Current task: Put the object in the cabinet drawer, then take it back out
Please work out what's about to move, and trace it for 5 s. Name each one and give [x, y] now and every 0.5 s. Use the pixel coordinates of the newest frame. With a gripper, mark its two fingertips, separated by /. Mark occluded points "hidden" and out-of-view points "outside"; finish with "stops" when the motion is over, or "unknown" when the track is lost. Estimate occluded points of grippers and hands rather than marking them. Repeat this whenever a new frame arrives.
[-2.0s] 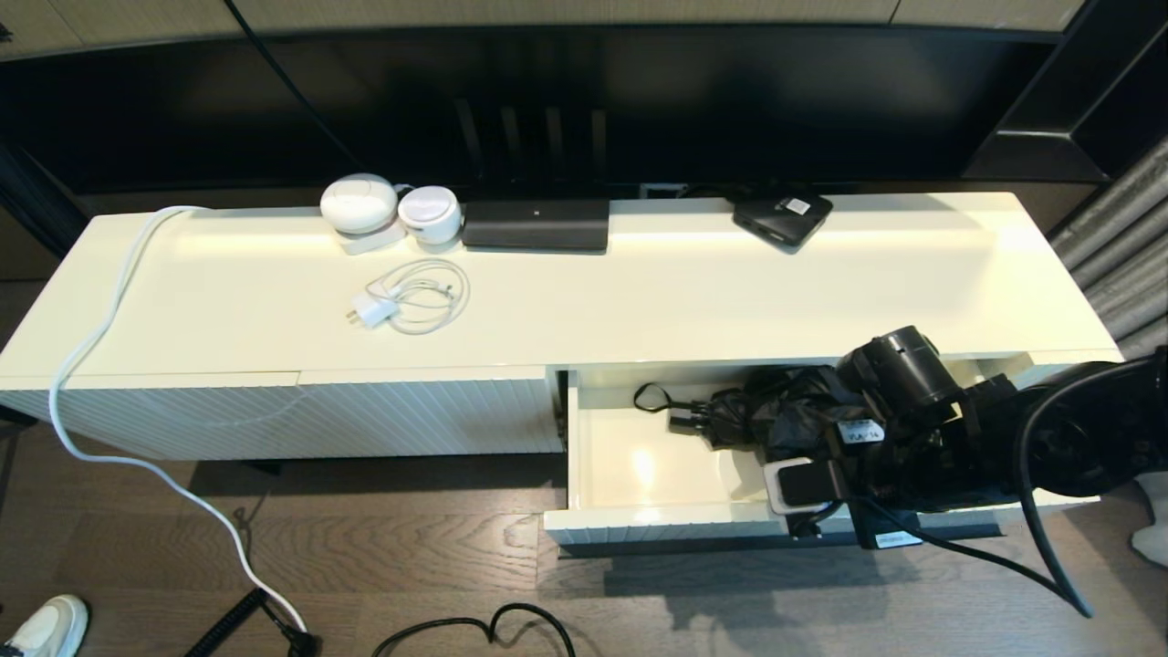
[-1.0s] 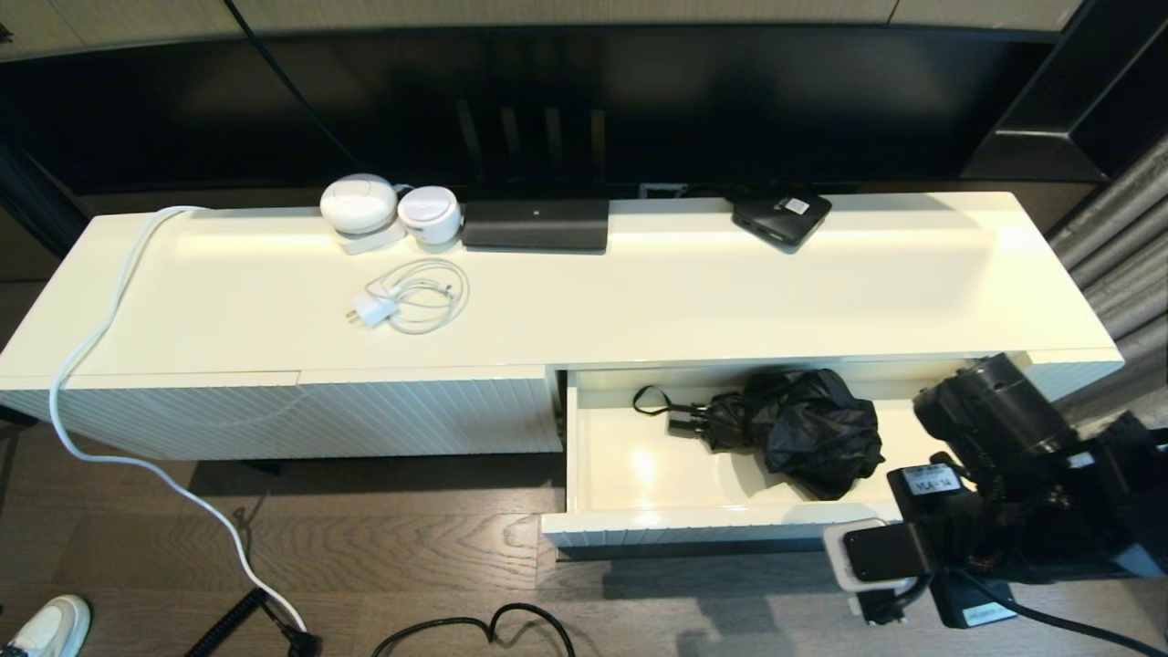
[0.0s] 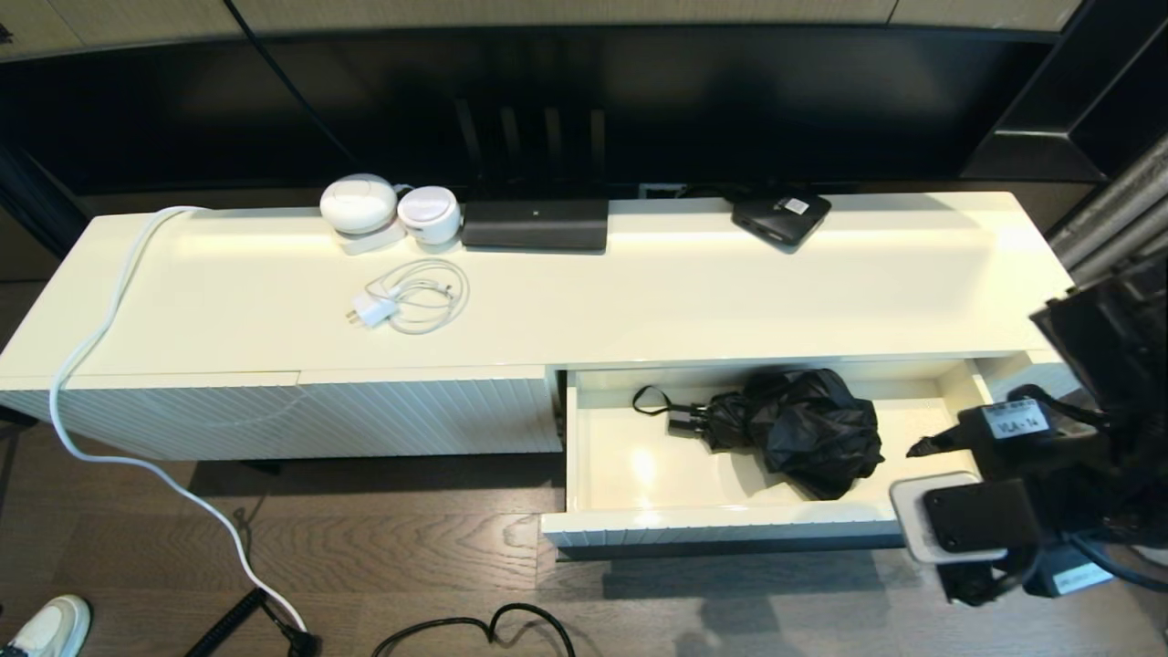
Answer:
black folding umbrella: [783, 431] [783, 431] [783, 431] [783, 431] [783, 431] [783, 431] [783, 432] [784, 438] [785, 444] [794, 430] [805, 411]
robot's right gripper: [943, 543]/[914, 458] [851, 502]/[823, 412] [833, 484]/[812, 397] [822, 484]/[804, 398] [818, 486]/[803, 402] [804, 486]/[791, 404] [799, 491]/[786, 410] [794, 475]/[787, 430] [794, 460]/[793, 457] [804, 436]/[803, 434] [820, 410]/[820, 407]

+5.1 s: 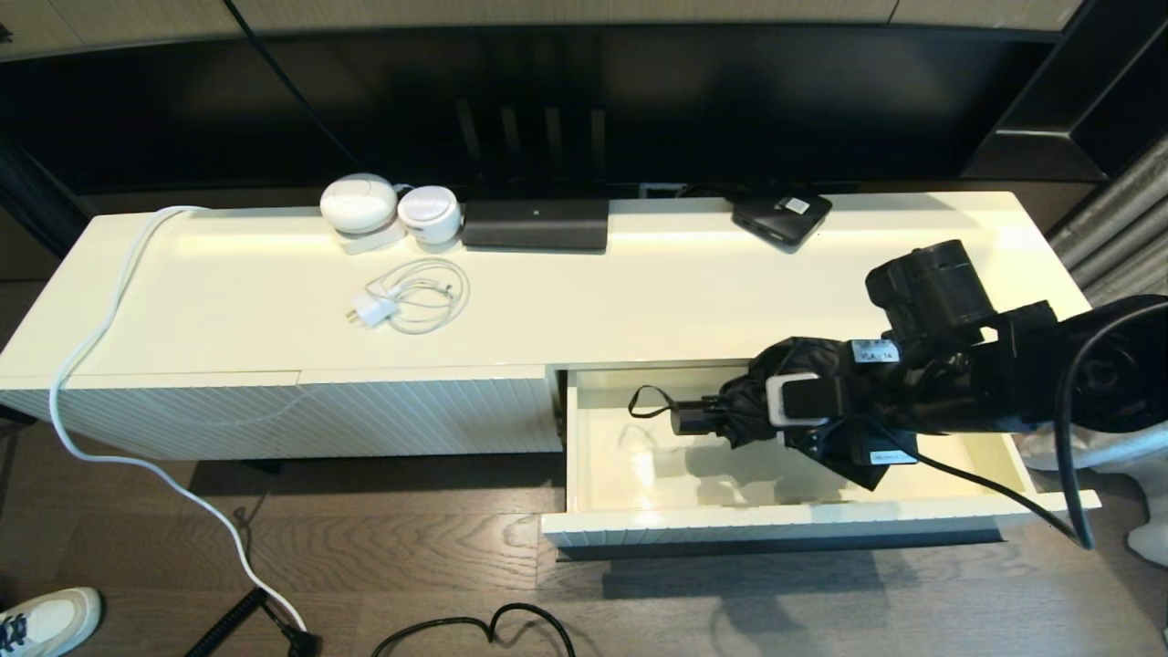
black folding umbrella: [807, 409] [822, 362] [837, 316] [834, 298] [818, 300] [802, 301] stops
robot's right gripper: [825, 410]/[825, 407] [886, 402]/[885, 399] [907, 325]/[907, 321] [847, 276]/[847, 274] [819, 295]/[820, 280] [837, 308]/[845, 239] [992, 461]/[977, 338] [1064, 622]/[1050, 557] outside [900, 647]/[899, 644] [837, 617]/[837, 614]

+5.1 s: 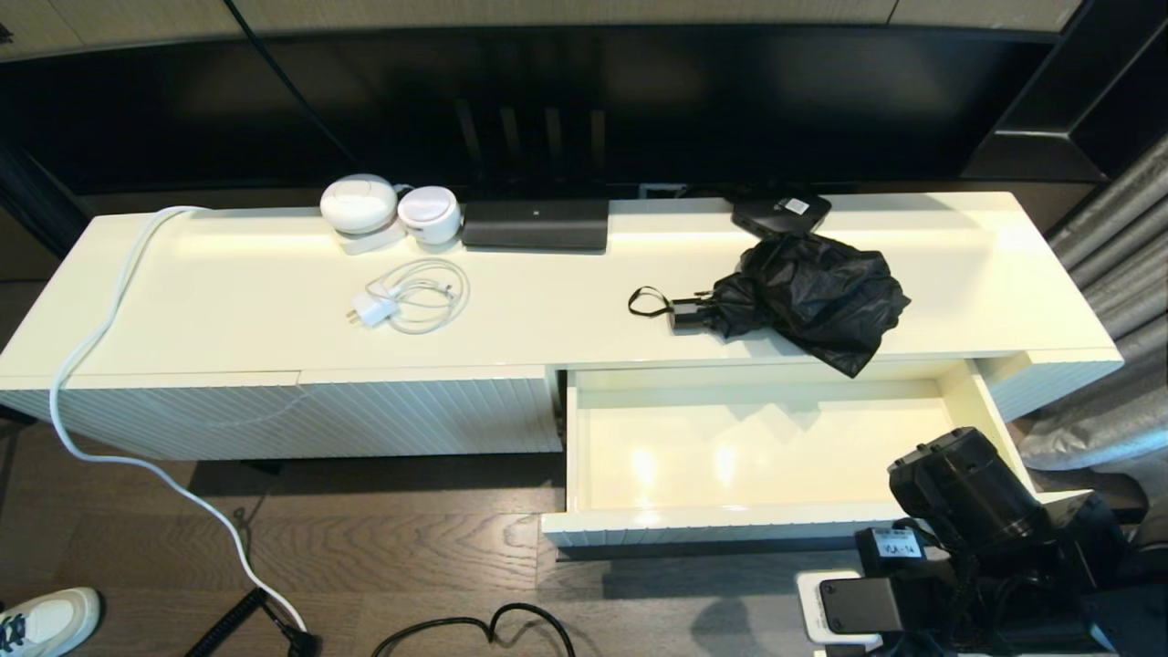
cream cabinet drawer with black handle: [794, 456] [794, 456] [794, 456] [794, 456] [792, 447] [790, 435] [788, 423] [786, 414] [783, 405] [781, 396] [778, 389]
robot's right gripper: [832, 612]/[831, 609] [814, 583]/[813, 581] [798, 560]/[798, 557] [786, 537]/[786, 535] [790, 520]/[790, 518] [788, 498]/[788, 496] [791, 476]/[791, 474] [783, 450]/[783, 448] [780, 431]/[780, 429] [772, 415]/[772, 413] [760, 401]/[760, 399]

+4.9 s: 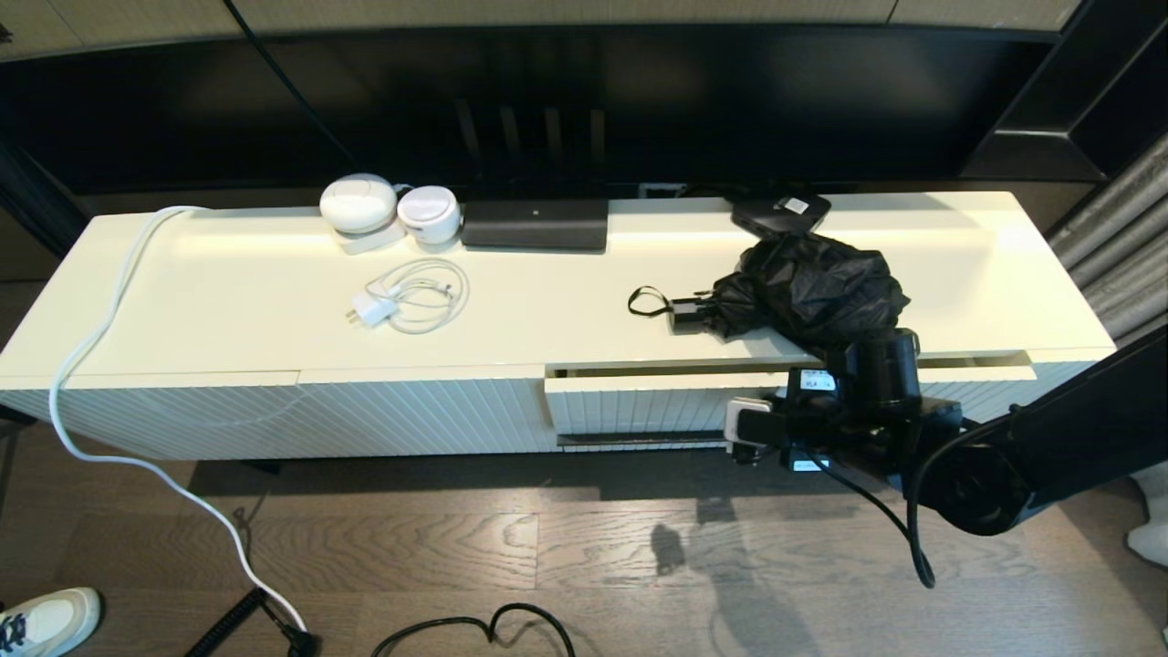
robot's right gripper: [763, 405]/[763, 404] [758, 394]/[758, 392] [761, 401]/[761, 399] [816, 410]/[816, 408] [1092, 394]/[1094, 392] outside outside outside outside outside outside

